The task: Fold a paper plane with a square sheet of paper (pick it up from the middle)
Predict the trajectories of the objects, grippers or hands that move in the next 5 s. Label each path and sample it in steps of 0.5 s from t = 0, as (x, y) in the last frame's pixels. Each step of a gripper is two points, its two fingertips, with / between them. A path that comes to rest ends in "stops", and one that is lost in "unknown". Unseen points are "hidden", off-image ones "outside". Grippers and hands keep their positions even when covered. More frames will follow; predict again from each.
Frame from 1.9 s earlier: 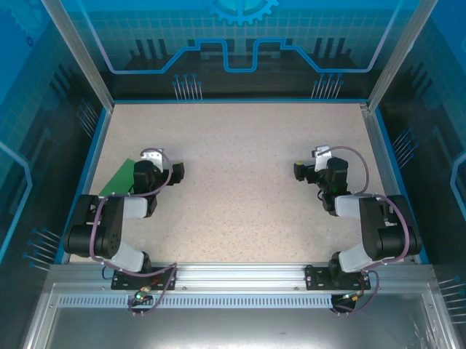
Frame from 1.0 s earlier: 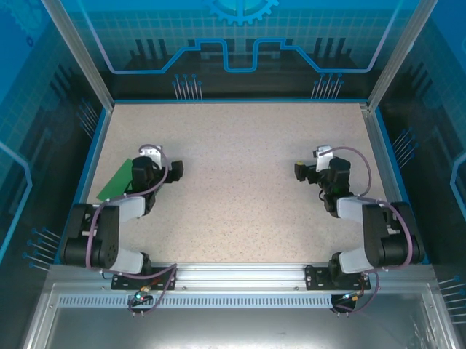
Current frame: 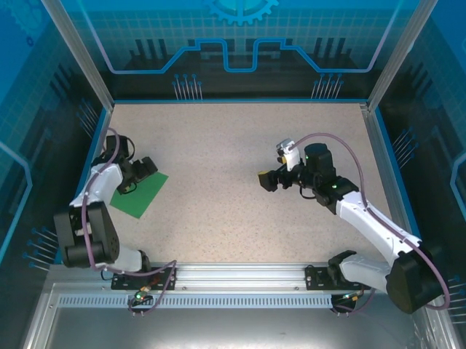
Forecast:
green square paper sheet: (133, 187) (133, 187) (138, 185) (152, 185) (166, 186) (169, 186) (169, 186) (176, 186) (198, 187) (224, 188) (242, 190)
robot's left gripper: (130, 185)/(151, 171) (134, 191)/(154, 178) (142, 187)/(162, 176) (162, 189)/(183, 181) (194, 190)/(215, 185) (169, 185)/(191, 178) (162, 194)/(183, 186) (168, 194)/(189, 187) (189, 194)/(210, 190) (227, 194)/(249, 192) (224, 191)/(247, 191)
robot's right gripper: (260, 174)/(278, 160) (258, 176)/(277, 163) (260, 174)/(279, 162) (265, 170)/(285, 160) (269, 172)/(287, 162) (271, 176)/(290, 166) (271, 176)/(290, 167) (270, 177)/(289, 168) (274, 175)/(292, 167) (276, 183)/(294, 176) (273, 193)/(291, 185)

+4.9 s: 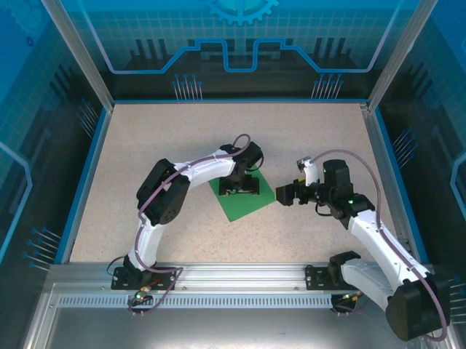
robot's left gripper: (229, 194)/(251, 194) (193, 183)/(218, 181) (182, 188)/(206, 184) (177, 192)/(200, 187) (178, 192)/(201, 186) (180, 193)/(202, 186) stops
robot's right gripper: (276, 190)/(294, 183) (255, 191)/(273, 180) (238, 186)/(257, 175) (233, 190)/(250, 177) (234, 193)/(252, 182) (234, 193)/(252, 183) (235, 192)/(251, 184) (234, 192)/(247, 185) (234, 189)/(253, 180) (232, 190)/(252, 182) (232, 190)/(250, 184)

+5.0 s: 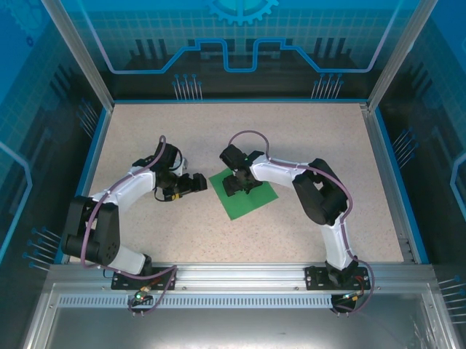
green square paper sheet: (244, 188) (242, 186) (240, 184) (232, 180) (229, 190) (242, 200) (245, 202) (246, 201) (247, 200) (248, 198) (250, 197)
robot's left gripper: (182, 195)/(204, 189) (182, 196)/(204, 190) (182, 196)/(204, 190) (177, 189)/(199, 182) (179, 177)/(199, 169) (206, 185)/(225, 177) (219, 193)/(235, 186) (228, 203)/(238, 200) (233, 204)/(240, 202) (235, 203)/(240, 202) (236, 201)/(242, 200)
robot's right gripper: (232, 190)/(250, 184) (234, 188)/(248, 183) (238, 187)/(245, 184) (229, 177)/(233, 176) (230, 186)/(233, 187) (243, 197)/(247, 198) (247, 199)/(252, 201) (248, 198)/(254, 200) (248, 197)/(254, 200) (249, 196)/(257, 198) (254, 192)/(264, 193)

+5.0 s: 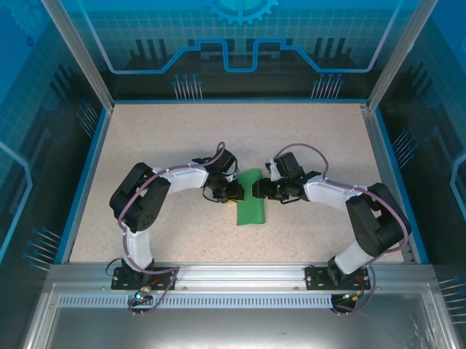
green square paper sheet: (250, 197) (254, 198) (257, 199) stops
robot's left gripper: (236, 201)/(242, 200) (238, 200)/(243, 199) (241, 196)/(248, 195) (243, 194)/(250, 193) stops
robot's right gripper: (254, 192)/(265, 194) (257, 194)/(268, 195) (262, 198)/(271, 198) (266, 197)/(276, 198) stops

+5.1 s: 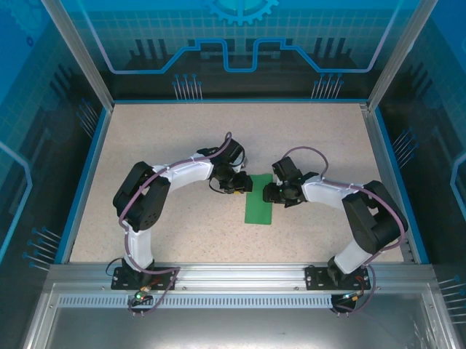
robot's right gripper: (267, 197)/(278, 198) (266, 197)/(278, 198) (266, 197)/(278, 198) (266, 197)/(278, 198) (266, 197)/(278, 198) (266, 197)/(278, 198) (266, 197)/(278, 198) (264, 187)/(272, 188) (262, 196)/(263, 197) stops

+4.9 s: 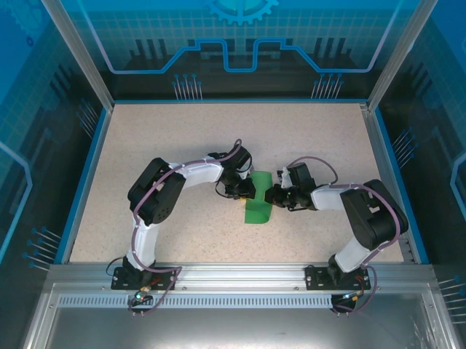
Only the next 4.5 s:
robot's right gripper: (264, 198)/(266, 199) (264, 191)/(266, 192) (268, 190)/(270, 190) (267, 183)/(269, 184) (270, 181)/(272, 182) (272, 171)/(274, 171) (269, 183)/(271, 183) (268, 185)/(270, 186) (269, 181)/(270, 182) (270, 175)/(272, 175)

